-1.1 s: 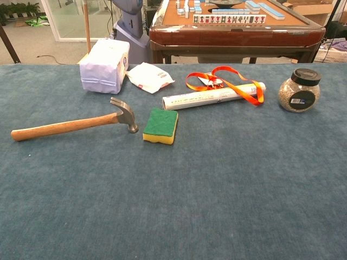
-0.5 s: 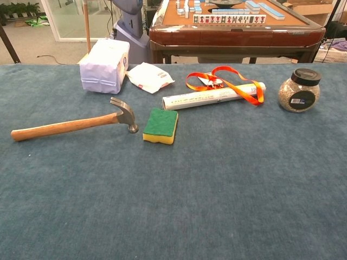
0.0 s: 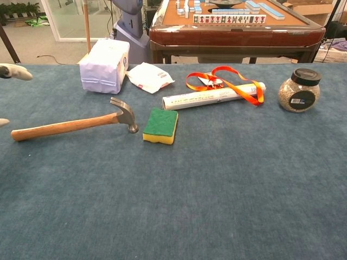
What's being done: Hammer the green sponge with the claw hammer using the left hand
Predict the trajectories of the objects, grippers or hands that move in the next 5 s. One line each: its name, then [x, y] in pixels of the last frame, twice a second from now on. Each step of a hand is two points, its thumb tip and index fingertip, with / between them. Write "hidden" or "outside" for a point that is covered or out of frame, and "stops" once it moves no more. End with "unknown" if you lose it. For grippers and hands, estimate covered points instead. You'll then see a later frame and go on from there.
claw hammer with wooden handle: [78, 123] [78, 123] [78, 123] [78, 123] [78, 123] [78, 123] [79, 124] [81, 119] [85, 111] [93, 96] [105, 83]
left robot hand: [8, 121]/[31, 77] [54, 123]/[72, 94] [73, 128]/[84, 107] [83, 134]/[92, 117] [88, 133]/[96, 116] [92, 128]/[99, 115] [94, 126]/[100, 114] [97, 121]/[102, 111] [100, 115]/[105, 104] [106, 102]/[112, 91] [117, 88]/[124, 77]

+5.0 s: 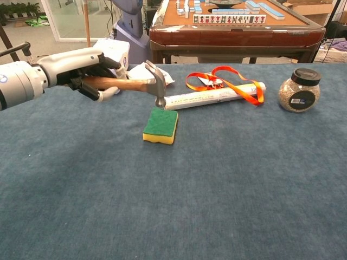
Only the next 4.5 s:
claw hammer with wooden handle: [105, 83] [115, 90] [105, 90] [105, 106] [104, 97] [103, 101] [95, 101] [75, 105] [68, 131] [67, 137]
left robot hand: [117, 88]/[124, 77] [127, 95]/[134, 84] [118, 96]/[125, 86] [120, 112]/[127, 102] [118, 102]/[125, 93] [118, 107]/[124, 97] [109, 107]/[115, 97] [88, 111]/[94, 101] [74, 113]/[88, 80] [14, 103]/[19, 65]

